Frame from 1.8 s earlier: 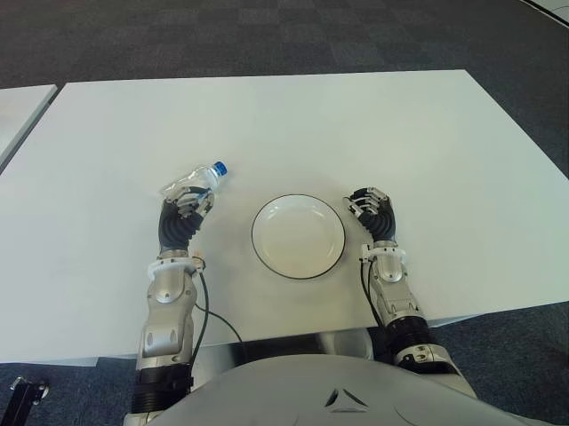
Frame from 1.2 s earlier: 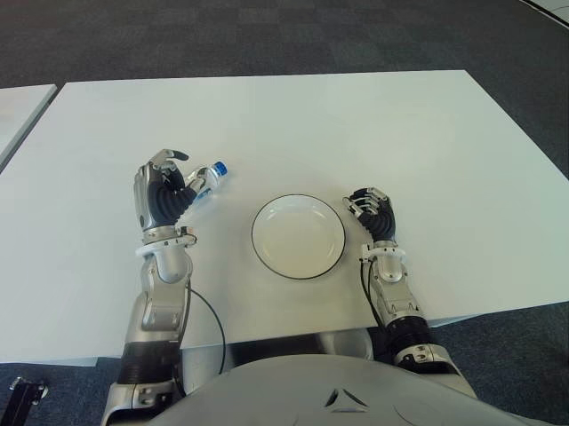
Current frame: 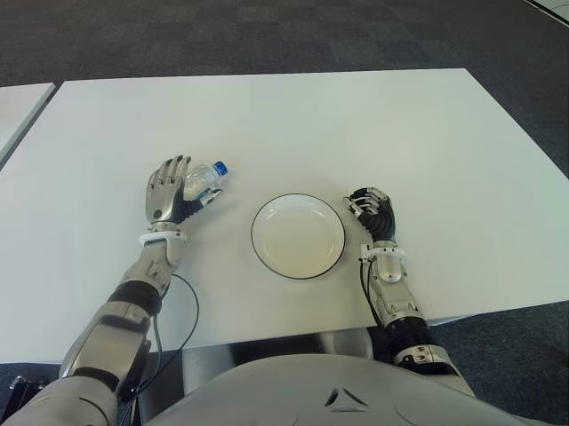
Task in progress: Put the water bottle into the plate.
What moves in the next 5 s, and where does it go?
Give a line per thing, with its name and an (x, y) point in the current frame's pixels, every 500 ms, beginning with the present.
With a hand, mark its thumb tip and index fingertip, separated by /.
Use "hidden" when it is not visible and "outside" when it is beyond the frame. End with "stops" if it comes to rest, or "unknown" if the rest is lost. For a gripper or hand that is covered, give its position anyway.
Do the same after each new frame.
clear water bottle with blue cap: (193, 186) (199, 182) (202, 180) (202, 180) (201, 180) (204, 180) (208, 181) (213, 182) (213, 182) (215, 180) (221, 172)
left robot hand: (221, 190)/(189, 158) (225, 189)/(196, 160) (228, 187)/(199, 159) (227, 189)/(197, 159) (225, 188)/(197, 164) (226, 186)/(199, 167) (228, 185)/(201, 170) (228, 189)/(203, 173) (228, 189)/(203, 174) (230, 188)/(203, 172) (236, 182)/(208, 164)

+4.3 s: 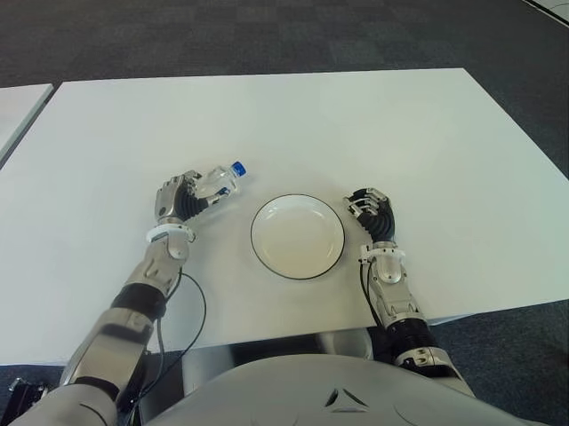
clear water bottle with blue cap: (213, 184) (218, 176) (224, 167) (238, 168) (265, 181) (293, 194) (312, 220) (317, 231) stops
left robot hand: (228, 190)/(201, 176) (234, 184)/(206, 167) (240, 179)/(211, 159) (253, 182)/(226, 158) (277, 197)/(254, 168) (301, 212)/(283, 178) (314, 237)/(300, 200) (318, 247)/(305, 211) (318, 248)/(307, 211) (311, 250)/(310, 203) (306, 248)/(310, 196)

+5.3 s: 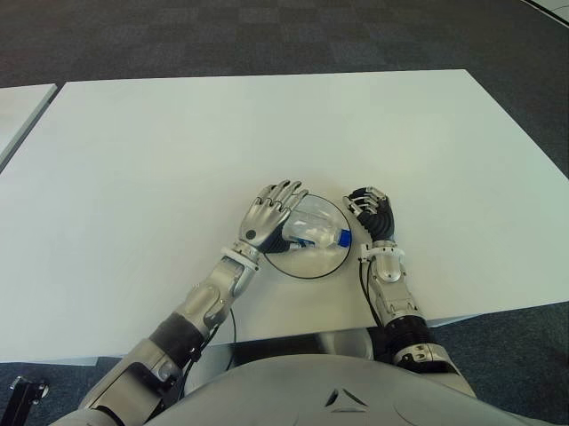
clear water bottle with blue cap: (316, 230) (314, 222) (310, 221) (309, 220) (309, 220) (309, 220) (306, 220) (304, 220) stops
left robot hand: (306, 245)/(308, 191) (307, 235)/(304, 180) (295, 219)/(271, 167) (260, 205)/(228, 172) (251, 208)/(228, 186) (243, 211)/(228, 200) (241, 213)/(230, 206) stops
right robot hand: (344, 198)/(349, 197) (344, 197)/(349, 196) (344, 197)/(349, 196) (343, 196)/(348, 195) (338, 197)/(343, 196) (333, 198)/(338, 197) (326, 201)/(331, 199) (323, 203)/(326, 200) (321, 202)/(325, 200) (321, 201)/(326, 199) (329, 199)/(333, 198)

